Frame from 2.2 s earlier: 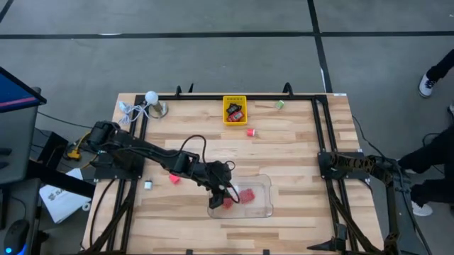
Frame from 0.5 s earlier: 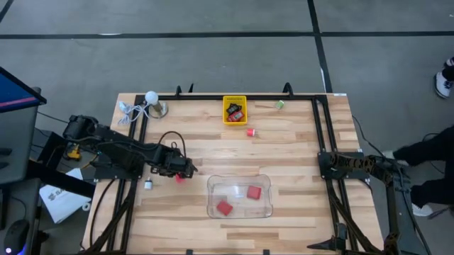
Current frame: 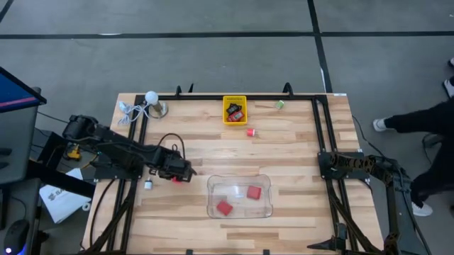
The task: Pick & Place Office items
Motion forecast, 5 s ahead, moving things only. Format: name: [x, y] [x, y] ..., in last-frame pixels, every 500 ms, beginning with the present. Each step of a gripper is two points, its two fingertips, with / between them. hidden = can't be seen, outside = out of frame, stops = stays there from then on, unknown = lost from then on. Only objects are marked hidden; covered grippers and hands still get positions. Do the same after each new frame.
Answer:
pink charger plug: [176, 178] hidden [206, 197] [223, 192] [235, 194] [236, 197] stops
robot's left gripper: [174, 177]/[180, 179] [181, 184]/[186, 187] [197, 195]/[198, 200] [227, 191]/[227, 197] [237, 191]/[237, 197] [236, 194]/[237, 200] [236, 194]/[237, 200] [236, 194]/[237, 201] [236, 188]/[237, 199] [175, 185]/[180, 191] [150, 188]/[157, 191]

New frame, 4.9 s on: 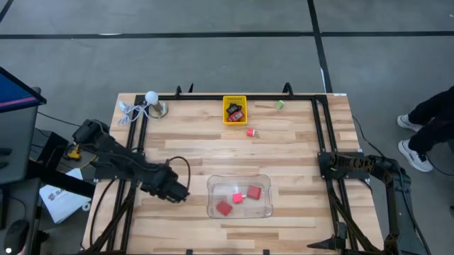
robot's left gripper: [151, 190]/[158, 193] [151, 182]/[160, 186] [141, 185]/[152, 189] [145, 186]/[156, 189] [152, 183]/[164, 186] [174, 183]/[183, 186] [183, 184]/[187, 191] [186, 178]/[188, 187] [169, 171]/[171, 180] [158, 167]/[163, 181] [158, 168]/[163, 179]

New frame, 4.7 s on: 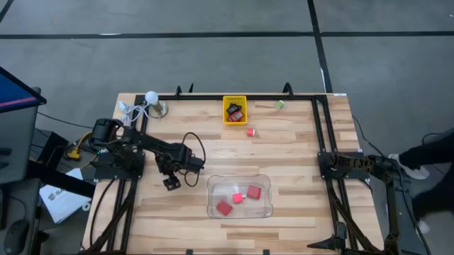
robot's left gripper: [159, 168]/[164, 181] [163, 168]/[168, 178] [168, 168]/[171, 176] [173, 167]/[176, 173] [182, 158]/[188, 168] [184, 159]/[189, 167] [185, 161]/[189, 168] [185, 163]/[188, 168] [203, 160]/[205, 165] [227, 175]/[226, 182] [245, 191]/[244, 198]

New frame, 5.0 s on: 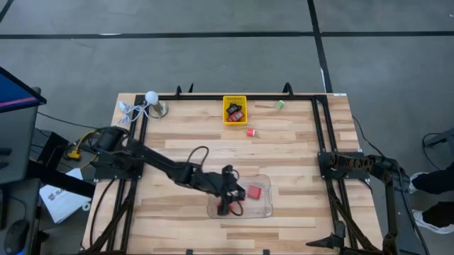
robot's left gripper: [245, 191]/[244, 198] [248, 193]/[247, 200] [245, 194]/[246, 200] [245, 193]/[246, 202] [248, 195]/[246, 206] [210, 191]/[209, 203] [197, 167]/[195, 178] [183, 160]/[181, 166] [178, 162]/[175, 168] [180, 157]/[178, 163] [184, 160]/[182, 165]
robot's right gripper: outside/[305, 245] outside/[305, 245] outside/[305, 245] outside/[305, 245] [299, 247]/[300, 232] [271, 173]/[278, 163] [280, 141]/[286, 135] [276, 132]/[282, 127] [280, 110]/[288, 108] [275, 104]/[282, 102] [276, 104]/[282, 101]

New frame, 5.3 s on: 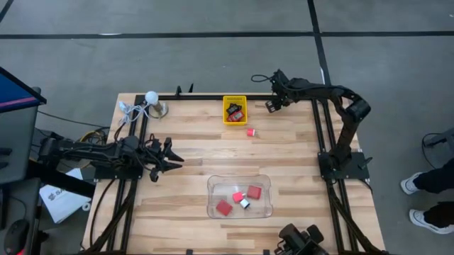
robot's right gripper: [275, 106]/[282, 102] [277, 110]/[283, 106] [276, 128]/[283, 123] [278, 130]/[285, 125] [272, 136]/[278, 130] [271, 138]/[278, 131] [273, 139]/[278, 130] [275, 137]/[274, 127] [273, 142]/[271, 133] [269, 140]/[268, 132] [269, 137]/[269, 136]

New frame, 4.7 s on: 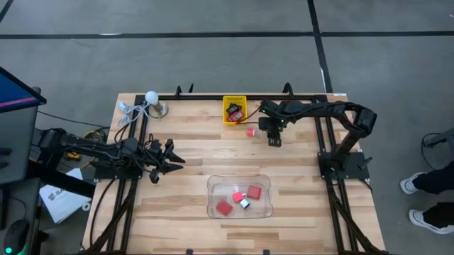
green charger plug: hidden hidden [277, 140] [277, 140] [277, 140] hidden hidden hidden [231, 101] hidden hidden
robot's right gripper: [268, 137]/[268, 132] [270, 137]/[271, 136] [271, 134]/[275, 131] [276, 140]/[284, 133] [274, 138]/[282, 131] [274, 139]/[278, 135] [272, 139]/[275, 136] [243, 116]/[245, 114] [227, 100]/[229, 98] [230, 97]/[234, 95] [233, 101]/[236, 100]

